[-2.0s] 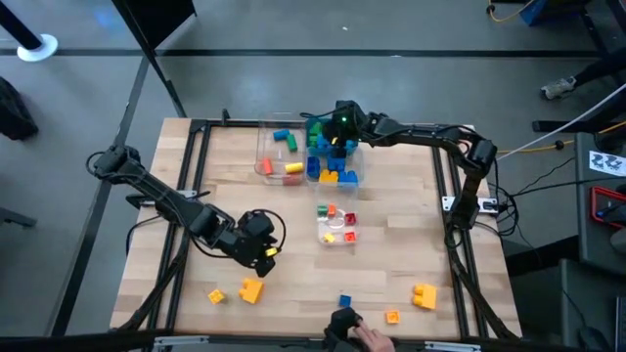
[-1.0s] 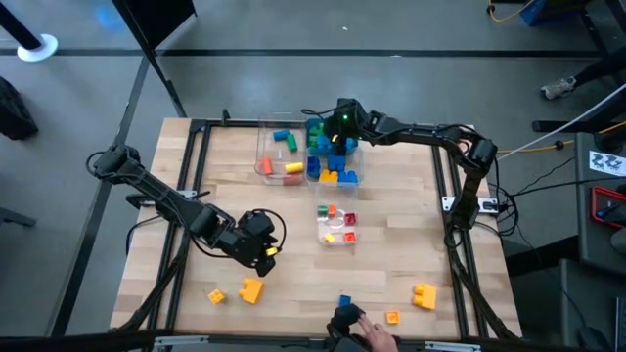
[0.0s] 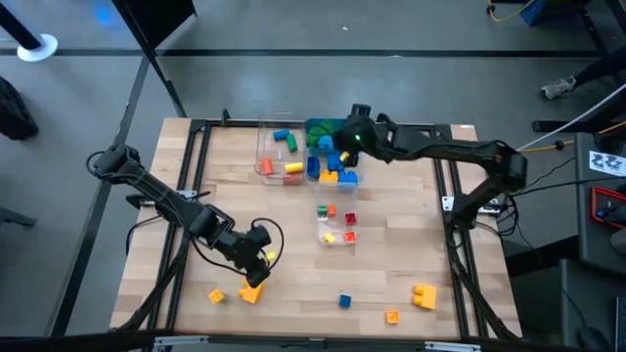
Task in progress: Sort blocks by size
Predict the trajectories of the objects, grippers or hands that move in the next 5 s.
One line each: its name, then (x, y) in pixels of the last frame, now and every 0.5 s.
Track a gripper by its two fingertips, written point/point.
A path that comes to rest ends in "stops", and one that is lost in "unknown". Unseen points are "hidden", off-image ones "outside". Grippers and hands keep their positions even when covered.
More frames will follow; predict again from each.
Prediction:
robot's left gripper: (265, 269)/(269, 275) (258, 279)/(263, 283) (236, 287)/(243, 291) (208, 296)/(216, 301) (202, 295)/(216, 305) (207, 293)/(219, 306) (210, 291)/(221, 305) (210, 291)/(221, 305) (213, 294)/(219, 302) (212, 296)/(218, 304) (219, 294)/(225, 301)
robot's right gripper: (338, 135)/(341, 121) (337, 204)/(335, 188) (351, 236)/(346, 220) (357, 244)/(351, 229) (357, 244)/(351, 229) (357, 244)/(351, 229) (357, 244)/(351, 229) (357, 244)/(351, 229) (357, 244)/(351, 229) (357, 244)/(351, 229) (370, 241)/(364, 226)

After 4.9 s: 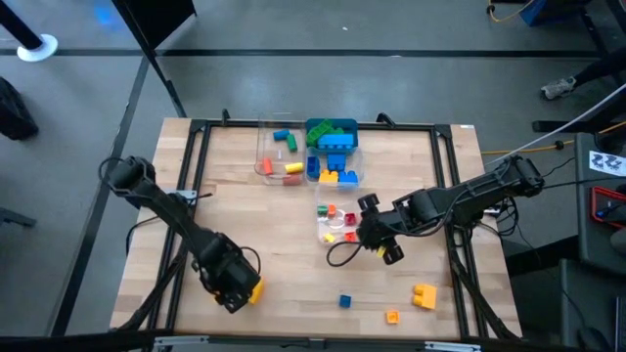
small yellow block: (219, 292) hidden (335, 217) (338, 209) (340, 214) (344, 228) (344, 228) (344, 228) (344, 228) (344, 228) hidden
robot's left gripper: (216, 296)/(222, 303) (285, 267)/(290, 272) (340, 216)/(343, 225) (342, 204)/(345, 212) (339, 199)/(344, 211) (340, 219)/(343, 232) (339, 241)/(341, 255) (342, 262)/(342, 278) (334, 287)/(331, 304) (316, 301)/(314, 318) (291, 311)/(291, 327)
robot's right gripper: (366, 242)/(359, 227) (389, 239)/(386, 224) (400, 260)/(399, 244) (395, 285)/(394, 269) (396, 330)/(393, 312) (393, 331)/(391, 314) (393, 322)/(392, 306) (393, 320)/(391, 306) (378, 311)/(378, 300) (350, 288)/(350, 277) (340, 241)/(340, 231)

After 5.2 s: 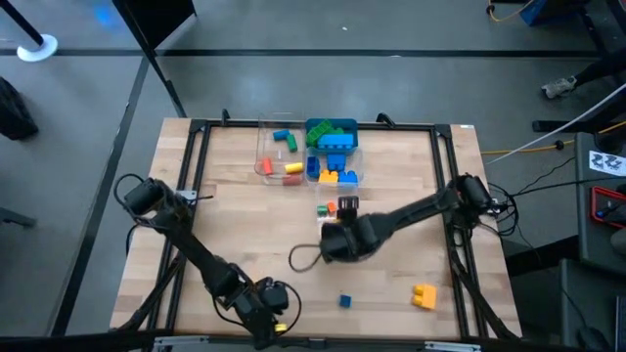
large yellow block: hidden (251, 290) hidden hidden hidden hidden hidden hidden hidden (276, 260) (307, 212)
robot's left gripper: (283, 316)/(284, 331) (269, 319)/(275, 332) (252, 282)/(262, 292) (253, 282)/(264, 292) (248, 279)/(259, 289) (246, 276)/(255, 283) (250, 272)/(256, 276) (250, 272)/(251, 273) (252, 271)/(252, 271) (284, 259)/(284, 259) (320, 196)/(320, 196)
robot's right gripper: (340, 229)/(340, 217) (339, 221)/(340, 208) (350, 229)/(350, 216) (357, 235)/(356, 223) (360, 245)/(358, 233) (366, 261)/(363, 248) (376, 278)/(372, 266) (387, 292)/(382, 280) (394, 299)/(390, 286) (404, 297)/(400, 285) (408, 303)/(403, 290)

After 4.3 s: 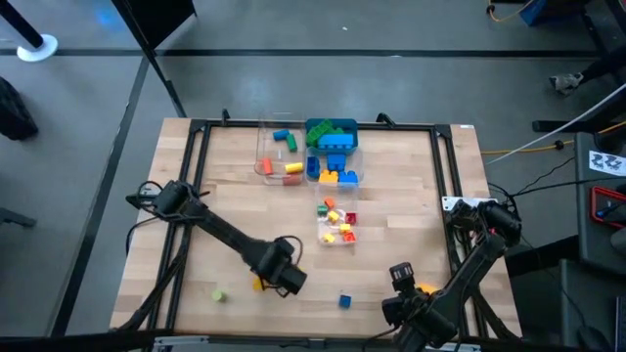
large yellow block: (263, 280) (294, 231) (326, 183) (339, 164) stops
robot's left gripper: (269, 269)/(269, 269) (307, 221)/(307, 221) (338, 167)/(338, 167) (334, 149)/(335, 150) (333, 158)/(338, 162) (332, 188)/(334, 192) (299, 231)/(301, 236) (280, 267)/(281, 273) (264, 293)/(265, 299) (237, 336)/(238, 341) (221, 340)/(224, 348)
robot's right gripper: (401, 297)/(397, 284) (405, 300)/(400, 287) (408, 303)/(404, 290) (395, 293)/(392, 280) (382, 312)/(379, 298) (359, 329)/(357, 314) (341, 311)/(342, 298) (344, 305)/(344, 292) (345, 302)/(344, 293) (337, 265)/(336, 255) (339, 227)/(339, 216)

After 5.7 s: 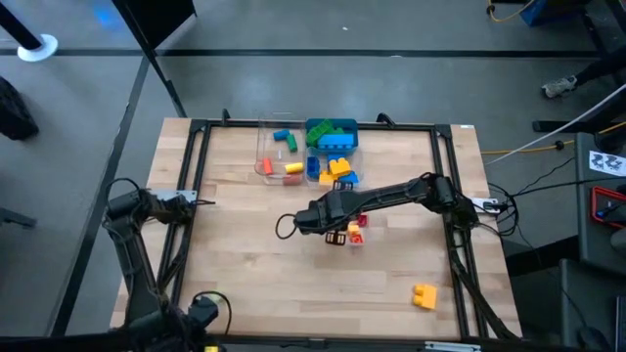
robot's left gripper: (203, 339)/(213, 347) (207, 327)/(217, 334) (206, 323)/(216, 331) (206, 323)/(216, 331) (222, 314)/(231, 322) (235, 307)/(242, 318) (236, 306)/(241, 319) (236, 306)/(241, 319) (236, 306)/(241, 319) (238, 304)/(243, 317) (248, 305)/(253, 318)
robot's right gripper: (339, 215)/(340, 205) (339, 217)/(340, 206) (338, 213)/(341, 203) (348, 214)/(350, 204) (359, 219)/(361, 209) (356, 221)/(357, 211) (354, 220)/(355, 210) (349, 224)/(352, 209) (353, 229)/(357, 208) (365, 236)/(368, 211) (401, 252)/(407, 223)

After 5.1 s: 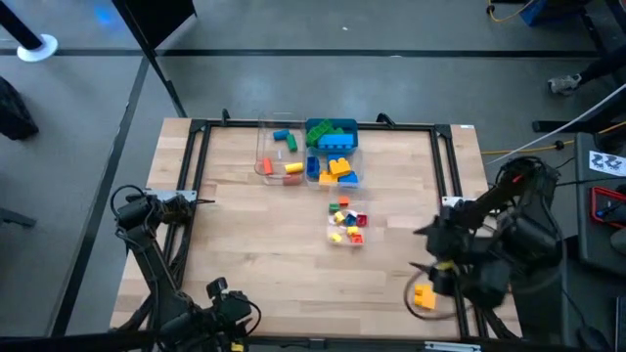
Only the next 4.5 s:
robot's left gripper: (248, 304)/(253, 317) (250, 303)/(255, 315) (221, 295)/(229, 305) (214, 298)/(225, 305) (214, 297)/(225, 303) (214, 293)/(224, 299) (214, 296)/(224, 302) (217, 294)/(220, 305) (212, 293)/(214, 304) (231, 293)/(233, 300)
robot's right gripper: (408, 261)/(412, 232) (431, 293)/(431, 261) (437, 308)/(436, 276) (434, 313)/(434, 280) (434, 313)/(434, 281) (434, 314)/(433, 282) (434, 314)/(433, 282) (434, 315)/(433, 283) (434, 316)/(433, 284) (437, 322)/(435, 289)

